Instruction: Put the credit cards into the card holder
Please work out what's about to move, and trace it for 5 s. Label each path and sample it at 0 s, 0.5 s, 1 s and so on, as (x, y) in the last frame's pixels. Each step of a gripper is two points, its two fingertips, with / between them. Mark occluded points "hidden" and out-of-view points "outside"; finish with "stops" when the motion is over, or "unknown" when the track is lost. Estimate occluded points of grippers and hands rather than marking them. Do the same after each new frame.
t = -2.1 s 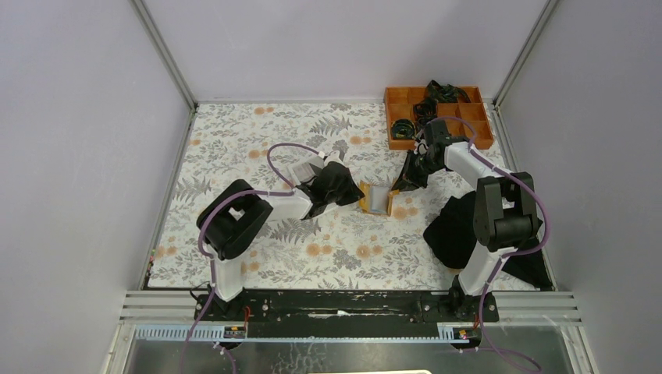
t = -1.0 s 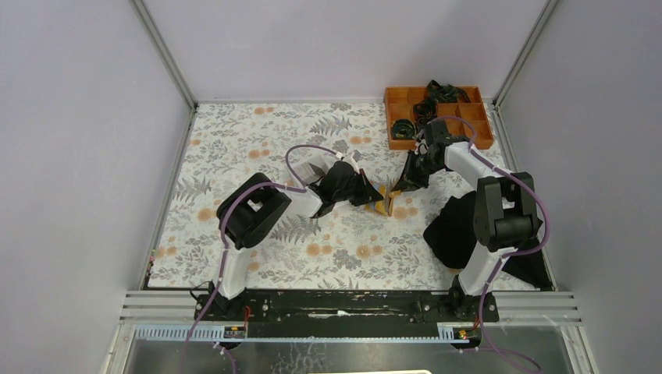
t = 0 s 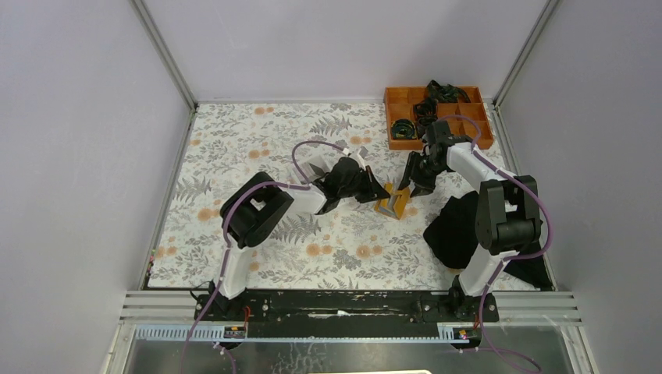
orange card holder with blue sleeves: (392, 202) (399, 204) (403, 207) (406, 210) (411, 211) (415, 213) (417, 212) (404, 208) (392, 206) (389, 208) (389, 211)
yellow credit card: (387, 194) (395, 198) (398, 200) (400, 201) (404, 203) (408, 205) (410, 205) (400, 202) (389, 198) (382, 196) (377, 195)
robot's left gripper: (389, 194)/(389, 194) (397, 197)/(397, 197) (399, 198)/(399, 198) (401, 200)/(401, 200) (405, 205)/(405, 205) (408, 203)/(408, 203) (412, 202)/(412, 202) (406, 199)/(406, 199) (386, 191)/(386, 191) (380, 190)/(380, 190) (375, 191)/(375, 191)
robot's right gripper: (400, 190)/(411, 195) (402, 190)/(415, 195) (404, 197)/(414, 202) (409, 201)/(417, 204) (411, 202)/(420, 205) (417, 205)/(425, 207) (426, 207)/(426, 207) (419, 197)/(419, 197) (404, 201)/(404, 201) (400, 205)/(400, 205) (407, 208)/(407, 208)

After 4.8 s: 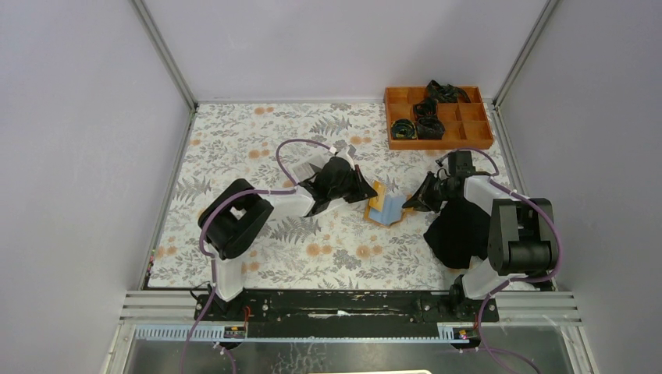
orange card holder with blue sleeves: (387, 210) (390, 211) (389, 212) (393, 212) (399, 213) (402, 213) stops
yellow credit card: (378, 195) (377, 199) (379, 206) (384, 210) (390, 212) (395, 213) (400, 214) (402, 216) (403, 219) (402, 217) (396, 211)
robot's left gripper: (376, 191)/(376, 191) (376, 192)/(376, 192) (378, 204)/(378, 204) (385, 209)/(385, 209) (391, 211)/(391, 211) (396, 210)/(396, 210) (399, 211)/(399, 211) (407, 212)/(407, 212) (403, 217)/(403, 217) stops
robot's right gripper: (405, 206)/(405, 206) (408, 211)/(408, 211) (409, 212)/(409, 212) (410, 213)/(410, 213) (413, 214)/(415, 215) (415, 212)/(422, 217) (420, 212)/(427, 217) (425, 209)/(433, 214) (426, 203)/(434, 208) (421, 208)/(421, 208) (419, 211)/(419, 211)

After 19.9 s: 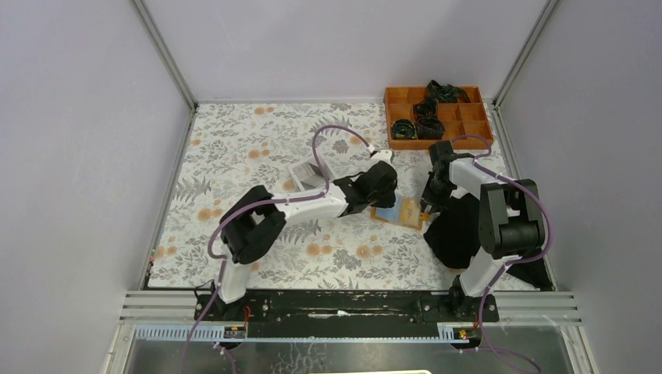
robot's left gripper: (387, 197)/(393, 197) (367, 179)/(377, 180) (326, 177)/(347, 175) (300, 173)/(328, 165) (281, 184)/(307, 174) (277, 189)/(302, 179) stops
robot's right gripper: (425, 210)/(429, 212) (423, 199)/(433, 204) (426, 177)/(437, 181) (375, 140)/(387, 139) (322, 150)/(336, 145) (307, 165)/(321, 160) (302, 171)/(315, 168) stops

